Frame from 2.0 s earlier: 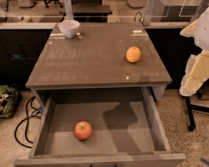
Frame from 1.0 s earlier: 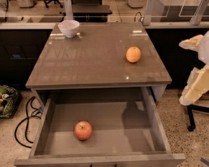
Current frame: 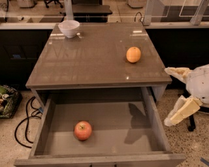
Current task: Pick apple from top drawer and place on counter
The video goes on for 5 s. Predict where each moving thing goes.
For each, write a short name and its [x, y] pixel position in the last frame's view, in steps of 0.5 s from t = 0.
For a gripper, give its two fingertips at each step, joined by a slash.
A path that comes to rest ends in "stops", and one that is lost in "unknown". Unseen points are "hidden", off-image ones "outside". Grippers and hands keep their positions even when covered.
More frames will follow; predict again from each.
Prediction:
gripper: [165, 70]/[167, 123] [162, 74]/[164, 127] [156, 81]/[159, 133] [146, 89]/[149, 139] [135, 94]/[136, 143] [122, 100]/[122, 147] [116, 101]/[115, 147] [108, 102]/[105, 145] [100, 103]/[97, 146] [95, 106]/[91, 148] [91, 108]/[87, 148]

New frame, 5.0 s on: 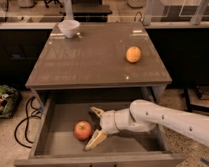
red apple: [83, 131] [83, 130] [82, 128] [82, 128] [81, 129] [81, 127] [82, 122] [83, 119] [82, 114] [75, 97] [68, 81]
gripper: [91, 108]/[87, 148] [88, 110]/[85, 145] [83, 117]/[81, 137] [82, 117]/[80, 137] [82, 118]/[80, 138] [82, 116]/[80, 136] [83, 111]/[79, 132] [84, 106]/[79, 130] [84, 100]/[76, 126] [78, 85]/[69, 109] [71, 70]/[61, 91]

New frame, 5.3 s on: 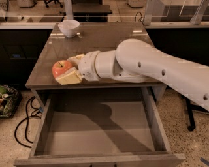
red apple: [63, 71] [63, 64] [62, 57] [64, 53] [69, 53] [68, 54] [65, 56] [65, 56] stops
gripper: [67, 60]/[56, 80] [66, 54]/[56, 72] [66, 48]/[55, 65] [67, 44]/[57, 59] [73, 45]/[62, 58] [71, 47]/[61, 60] [68, 49]/[59, 62] [68, 48]/[59, 61] stops

